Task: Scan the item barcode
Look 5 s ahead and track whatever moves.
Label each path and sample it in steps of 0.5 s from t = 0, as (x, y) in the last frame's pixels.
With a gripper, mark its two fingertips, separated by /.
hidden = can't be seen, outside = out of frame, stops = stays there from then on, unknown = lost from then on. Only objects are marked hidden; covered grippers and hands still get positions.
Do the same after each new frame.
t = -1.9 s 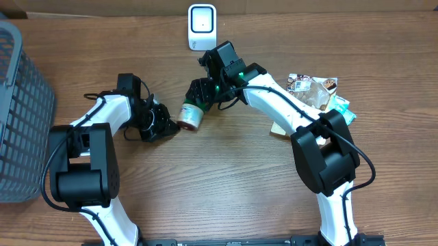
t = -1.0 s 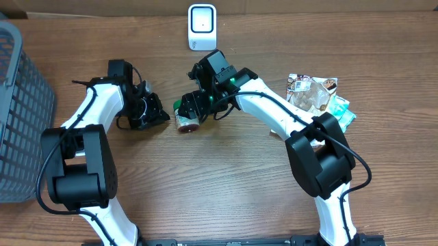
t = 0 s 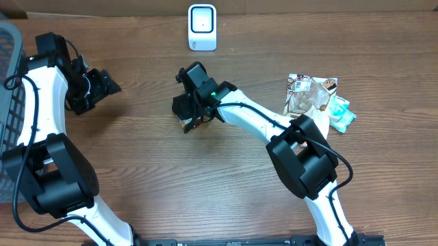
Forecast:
small jar with green lid: (186, 114) (182, 108) (179, 102) (178, 101) (178, 101) hidden hidden (183, 89) stops
robot's right gripper: (177, 109)/(192, 103) (165, 88)/(182, 74) (166, 91)/(182, 75) (176, 108)/(190, 101) (176, 74)/(177, 74) (153, 108)/(153, 108) (171, 111)/(171, 111) (199, 93)/(199, 93) (178, 82)/(206, 71) (167, 84)/(192, 66) (172, 89)/(190, 75)

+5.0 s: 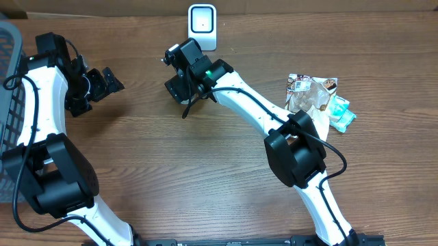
small jar with green lid: (183, 89) (183, 89) (190, 70) (208, 52) (205, 33) (201, 22) hidden (199, 11) (195, 16) (252, 81) (272, 98)
robot's right gripper: (172, 89)/(190, 75) (174, 91)/(191, 78) (173, 93)/(186, 84) (215, 47)/(213, 40) (213, 38)/(220, 32) (196, 17)/(208, 1) (205, 14)/outside (195, 20)/(196, 6) (189, 24)/(194, 8) (241, 83)/(258, 67) (264, 97)/(280, 90)

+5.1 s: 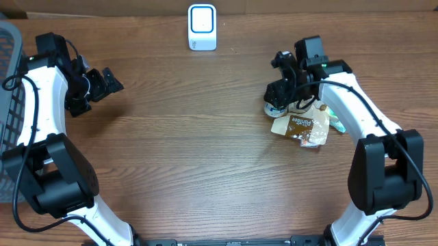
robot's left gripper: (90, 106)/(117, 87) (90, 106)/(117, 87) (90, 106)/(117, 87) (90, 106)/(117, 87) (89, 106)/(117, 87) (89, 106)/(117, 87) (89, 106)/(117, 87) (89, 106)/(117, 87) (93, 86)/(125, 70) (112, 90)/(156, 87) (100, 101)/(148, 109)
robot's right gripper: (268, 98)/(284, 91) (269, 100)/(297, 95) (317, 71)/(363, 58) (370, 125)/(431, 115) (325, 116)/(371, 107) (301, 142)/(337, 133) stops

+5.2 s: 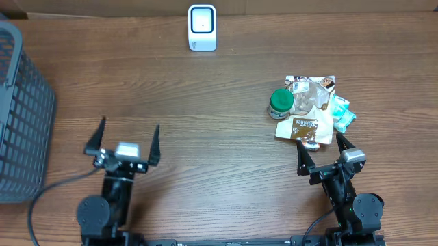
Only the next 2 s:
robot's left gripper: (107, 120)/(152, 128) (111, 142)/(150, 147) stops

